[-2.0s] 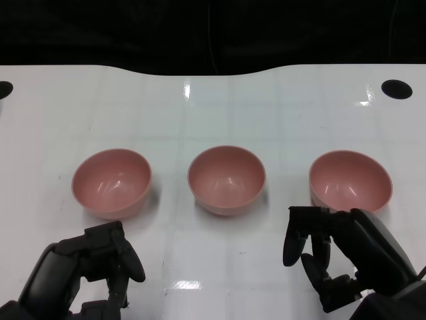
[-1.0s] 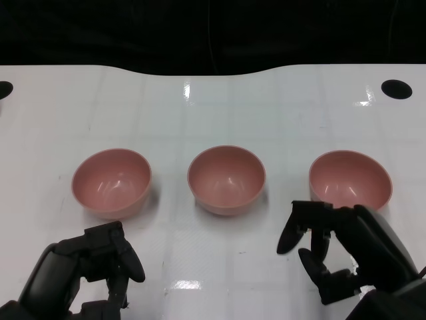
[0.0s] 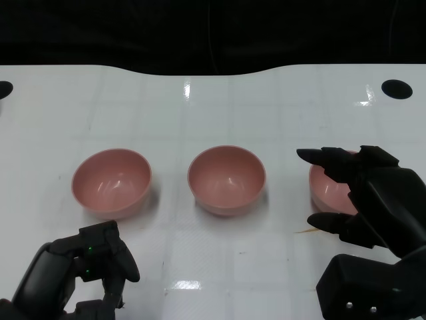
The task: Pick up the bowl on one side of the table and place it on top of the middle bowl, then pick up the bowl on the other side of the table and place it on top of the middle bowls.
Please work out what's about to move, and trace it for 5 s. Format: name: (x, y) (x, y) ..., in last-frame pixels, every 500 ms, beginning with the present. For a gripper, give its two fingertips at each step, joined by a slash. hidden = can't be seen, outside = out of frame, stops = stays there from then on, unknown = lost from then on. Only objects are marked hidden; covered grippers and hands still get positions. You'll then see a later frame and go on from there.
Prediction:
pink bowl: (350, 186) (350, 186) (350, 186) (350, 178) (348, 160) (330, 131) (276, 124) (236, 143) (231, 152) (225, 164) (222, 177)
left gripper: (118, 268)/(136, 281) (124, 265)/(142, 278) (130, 262)/(147, 274) (130, 261)/(148, 273) (130, 262)/(148, 274) (130, 262)/(148, 275) (131, 262)/(149, 274) (132, 262)/(150, 274) (134, 262)/(152, 274) stops
right gripper: (308, 220)/(297, 151) (333, 228)/(318, 156) (344, 229)/(327, 171) (345, 223)/(328, 183) (337, 203)/(325, 169) (316, 176)/(311, 151) (269, 172)/(267, 144) (239, 187)/(232, 155) (232, 198)/(226, 168) (227, 208)/(218, 178) (231, 217)/(210, 175)

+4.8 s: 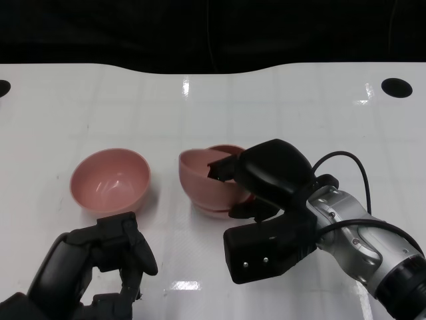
pink bowl: (218, 179) (230, 174) stops
left gripper: (136, 263)/(154, 275) (138, 263)/(156, 275) (138, 262)/(157, 274) (138, 261)/(157, 273) (142, 258)/(158, 265) (148, 256)/(162, 241) (141, 249)/(156, 224) (136, 247)/(149, 218) (137, 251)/(145, 214) (134, 250)/(135, 184) (126, 235)/(125, 158)
right gripper: (228, 213)/(209, 176) (236, 222)/(211, 174) (229, 216)/(207, 152) (240, 222)/(219, 158) (266, 232)/(245, 197) (289, 232)/(267, 227) (301, 237)/(281, 245) (304, 244)/(288, 255) (305, 249)/(292, 262) (303, 251)/(291, 265) (302, 252)/(290, 266)

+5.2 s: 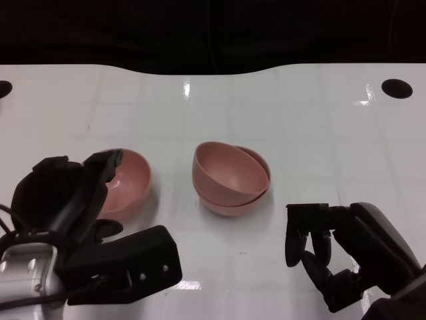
pink bowl: (112, 184) (112, 184) (106, 188) (98, 168) (139, 118) (187, 103) (222, 103) (233, 129) (228, 159) (230, 162) (230, 163)
left gripper: (122, 227)/(122, 152) (121, 227)/(128, 175) (123, 224)/(130, 193) (122, 205)/(119, 183) (128, 160)/(132, 153) (144, 129)/(156, 123) (173, 124)/(186, 120) (190, 145)/(199, 144) (192, 173)/(196, 171) (203, 180)/(224, 136) (194, 194)/(218, 124)
right gripper: (302, 252)/(290, 266) (301, 252)/(289, 266) (299, 253)/(287, 267) (299, 255)/(287, 269) (301, 254)/(288, 268) (301, 255)/(289, 269) (300, 256)/(287, 270) (295, 259)/(282, 273) (294, 260)/(282, 274) (296, 260)/(283, 274) (298, 261)/(286, 275)

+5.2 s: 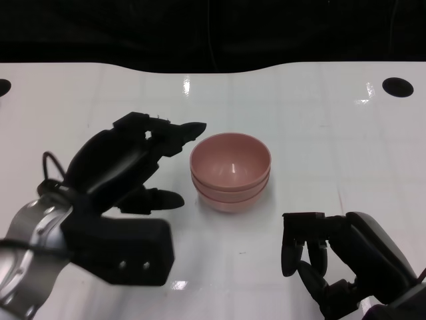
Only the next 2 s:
left gripper: (184, 202)/(206, 125) (174, 232)/(188, 178) (152, 255)/(169, 234) (132, 266)/(158, 275) (138, 271)/(159, 283)

